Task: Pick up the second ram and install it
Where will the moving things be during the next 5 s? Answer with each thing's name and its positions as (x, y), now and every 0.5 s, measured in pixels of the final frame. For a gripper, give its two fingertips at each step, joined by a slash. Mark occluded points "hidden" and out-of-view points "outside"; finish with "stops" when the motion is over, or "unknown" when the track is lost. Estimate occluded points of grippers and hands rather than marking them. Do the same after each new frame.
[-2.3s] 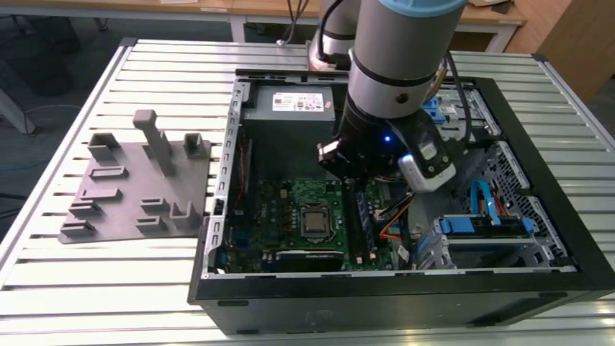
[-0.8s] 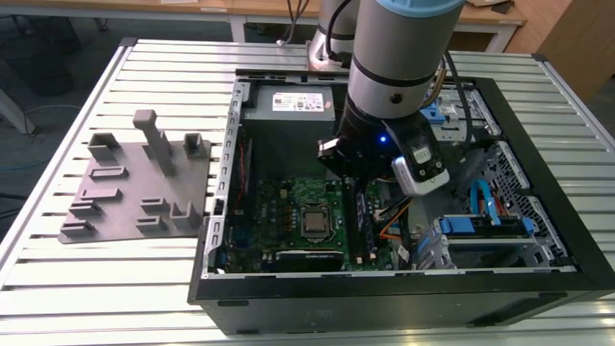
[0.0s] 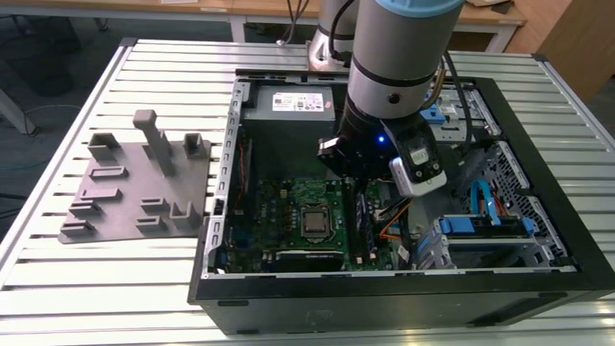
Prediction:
gripper: (359, 189)/(359, 189) (359, 189)/(358, 189) (358, 189)/(358, 189) (358, 189)/(358, 189) (358, 189)/(357, 189) (358, 191)/(357, 191) (357, 192)/(357, 192) (357, 194)/(356, 194) (355, 195)/(354, 195) stops

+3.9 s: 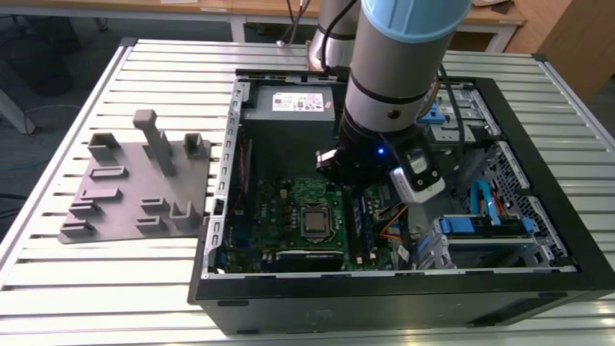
gripper: (356, 195)/(355, 195) (352, 196)/(351, 196) (352, 198)/(351, 198) (351, 200)/(351, 200) (351, 202)/(351, 202) (353, 205)/(353, 205) (353, 207)/(352, 207) (353, 209)/(353, 209) (353, 211)/(353, 211) stops

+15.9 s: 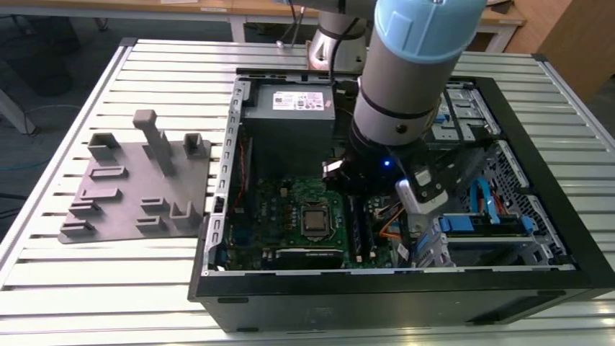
gripper: (360, 206)/(355, 206) (359, 200)/(359, 200) (359, 199)/(359, 199) (359, 199)/(359, 199) (359, 200)/(359, 200) (358, 199)/(358, 199) (355, 194)/(355, 194) (353, 191)/(353, 191) (352, 192)/(352, 192) (353, 189)/(353, 189) (354, 195)/(354, 195)

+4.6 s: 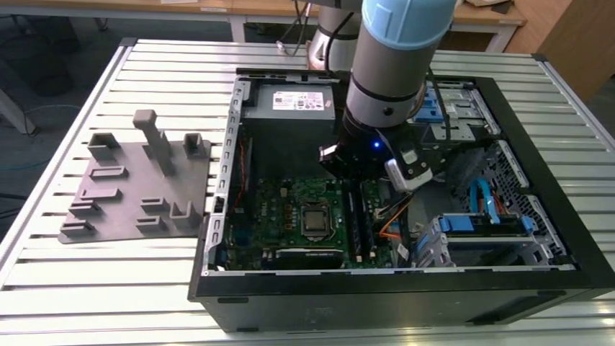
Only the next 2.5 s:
gripper: (353, 189)/(353, 189) (354, 197)/(354, 197) (355, 207)/(355, 207) (356, 217)/(356, 217) stops

